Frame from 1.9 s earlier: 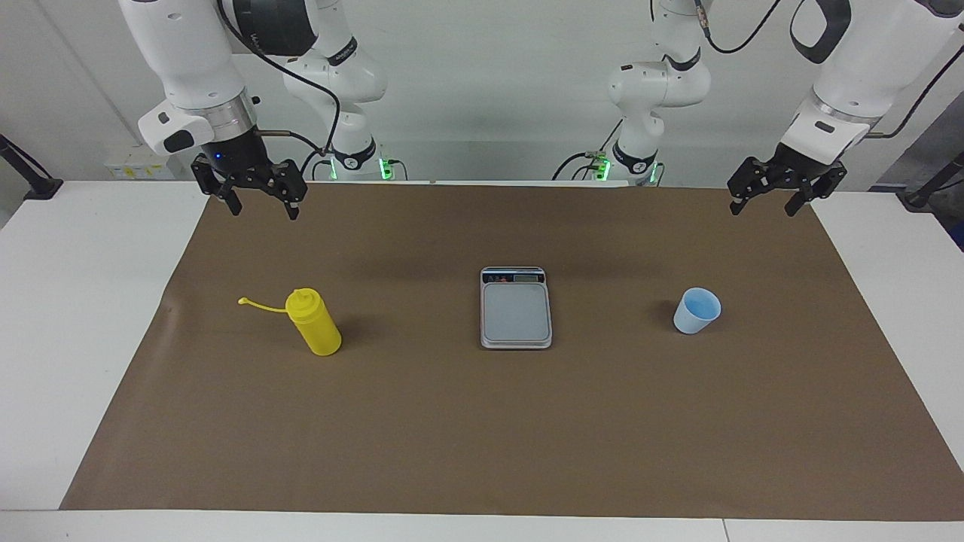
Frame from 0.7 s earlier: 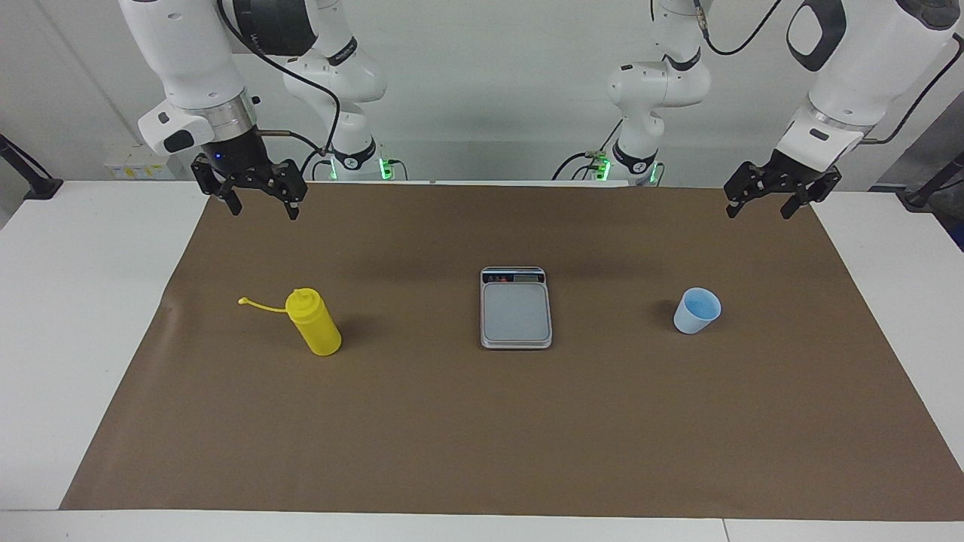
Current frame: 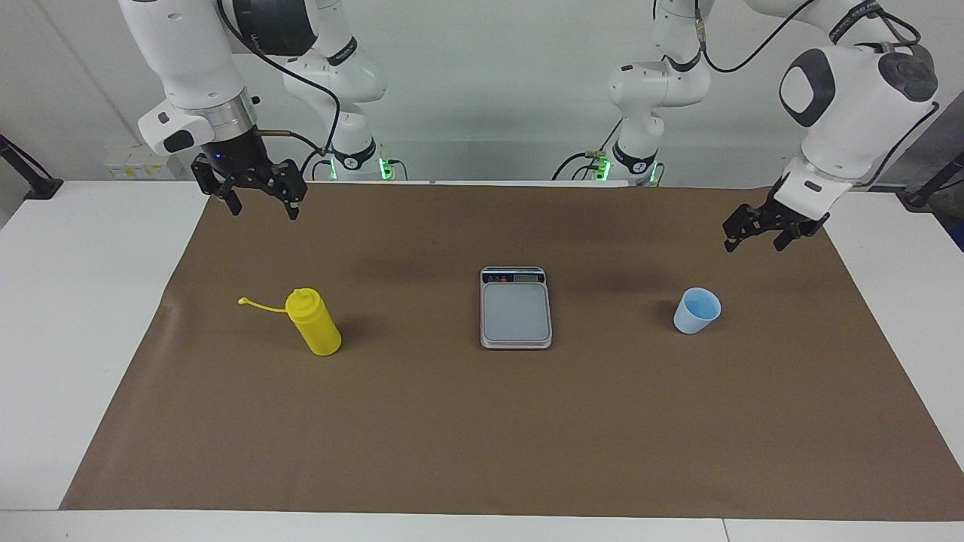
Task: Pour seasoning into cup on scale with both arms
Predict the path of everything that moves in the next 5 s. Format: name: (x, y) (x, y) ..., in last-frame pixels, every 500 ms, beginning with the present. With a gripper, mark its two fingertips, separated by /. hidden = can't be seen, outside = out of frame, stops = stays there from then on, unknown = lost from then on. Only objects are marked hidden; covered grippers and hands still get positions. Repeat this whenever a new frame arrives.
light blue cup: (696, 310) (696, 310) (696, 310) (696, 310) (696, 310) (700, 305) (705, 299) (670, 288) (581, 291) (528, 295) (519, 296)
robot's left gripper: (732, 246)/(778, 244) (733, 291)/(775, 286) (711, 302)/(750, 295) (701, 300)/(739, 294) (695, 306)/(731, 299) (705, 306)/(711, 306) (720, 300)/(721, 300) (688, 286)/(689, 286) (594, 288)/(595, 288) (543, 292)/(544, 292) (533, 291)/(534, 291)

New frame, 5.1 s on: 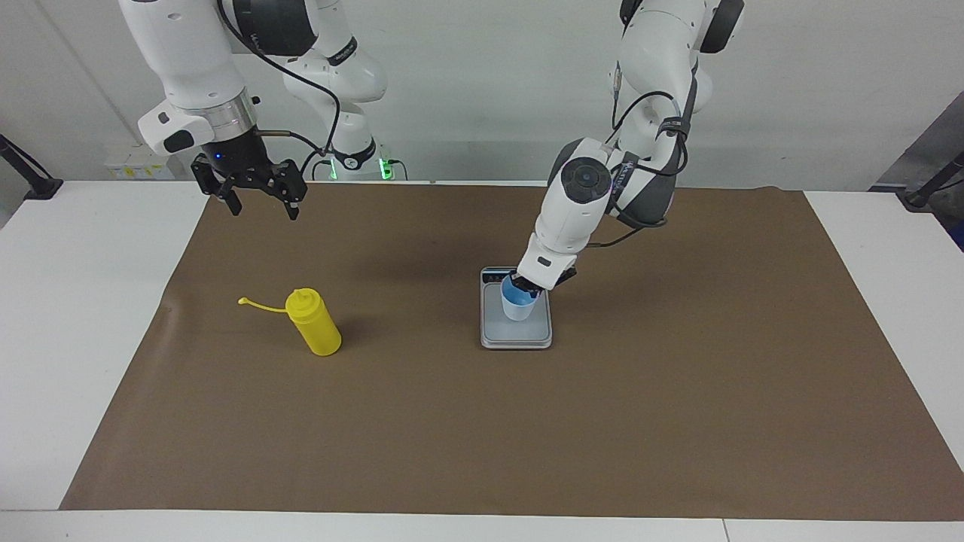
robot's left gripper: (533, 292)/(534, 292) (528, 289)/(529, 289) (528, 289)/(531, 289) (528, 295)/(561, 288) (590, 288)/(634, 281) (689, 263)/(738, 261) (739, 242)/(790, 244) (740, 230)/(792, 233) (748, 214)/(801, 217) stops
robot's right gripper: (239, 211)/(292, 216) (239, 211)/(292, 216) (240, 211)/(293, 216) (239, 211)/(292, 216) (231, 219)/(284, 218) (200, 223)/(255, 216) (201, 250)/(251, 231) (223, 281)/(264, 253) (244, 306)/(281, 276) (262, 318)/(298, 287) (281, 332)/(316, 302)

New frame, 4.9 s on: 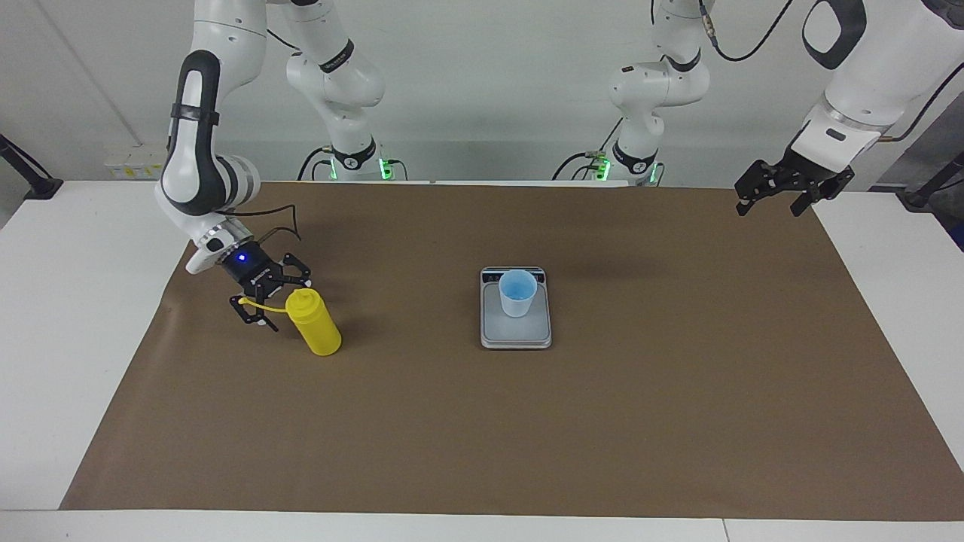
yellow squeeze bottle: (313, 322) (313, 322) (309, 325) (313, 324) (309, 331) (315, 336) (327, 334) (385, 327) (426, 315) (431, 294) (447, 311)
robot's right gripper: (280, 330)/(315, 301) (299, 345)/(334, 317) (294, 352)/(330, 324) (300, 353)/(336, 324) (311, 354)/(334, 336) (327, 359)/(346, 345) (332, 359)/(352, 343) (384, 352)/(401, 337) (419, 340)/(433, 327) (423, 317)/(432, 305) (441, 335)/(445, 324)

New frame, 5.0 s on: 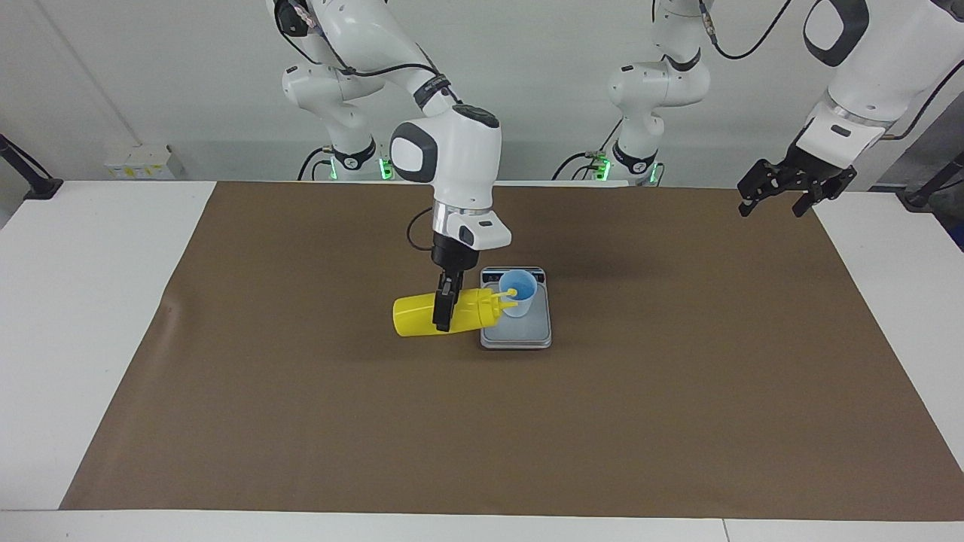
yellow squeeze bottle: (447, 312) (457, 314) (457, 307) (455, 304) (456, 303) (458, 301) (457, 301) (454, 301) (452, 300) (434, 295) (407, 291)
robot's right gripper: (442, 335)/(446, 324) (454, 338)/(451, 327) (453, 328)/(448, 319) (454, 324)/(447, 315) (454, 324)/(446, 315) (458, 322)/(450, 313) (458, 322)/(448, 313) (455, 322)/(445, 313) (451, 321)/(443, 312) (432, 317)/(431, 307) (399, 312)/(407, 300)

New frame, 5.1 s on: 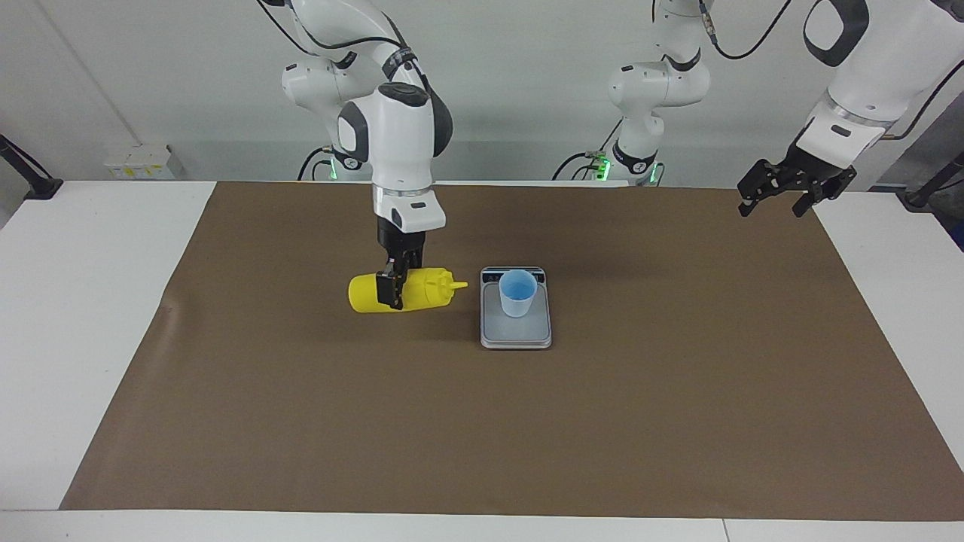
yellow squeeze bottle: (402, 291) (346, 296) (316, 302) (312, 314) (315, 319) (320, 322) (322, 324) (317, 326) stops
robot's right gripper: (395, 313)/(403, 301) (347, 319)/(358, 305) (314, 327)/(329, 312) (320, 339)/(336, 325) (320, 342)/(338, 329) (324, 344)/(342, 332) (333, 345)/(349, 333) (324, 346)/(340, 335) (304, 348)/(341, 325) (293, 342)/(335, 319) (294, 335)/(338, 314)

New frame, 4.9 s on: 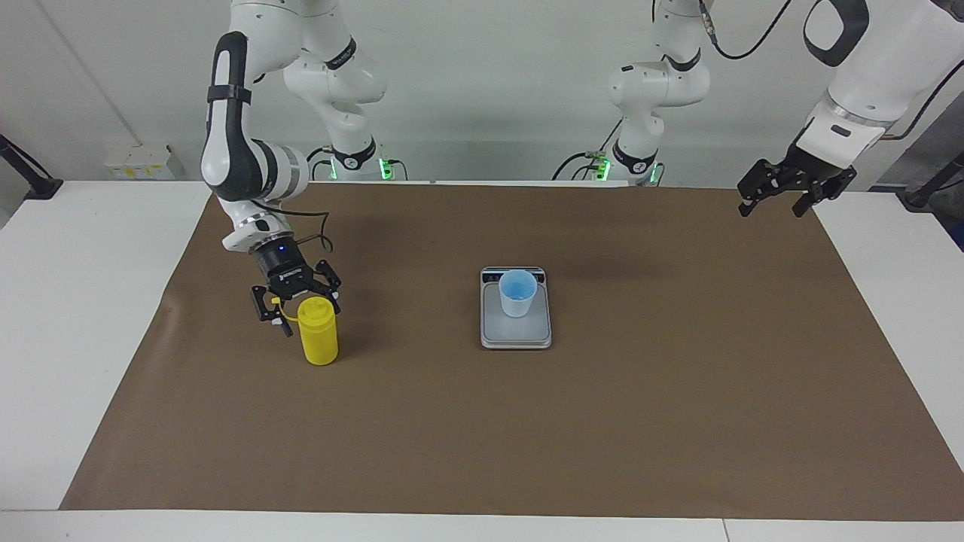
robot's right gripper: (294, 335)/(338, 315) (283, 335)/(327, 316) (273, 332)/(317, 315) (258, 312)/(302, 300) (242, 305)/(285, 295) (200, 306)/(241, 296) (160, 317)/(199, 305) (135, 326)/(176, 306) (150, 320)/(198, 292) (188, 300)/(243, 274) (240, 266)/(298, 249)

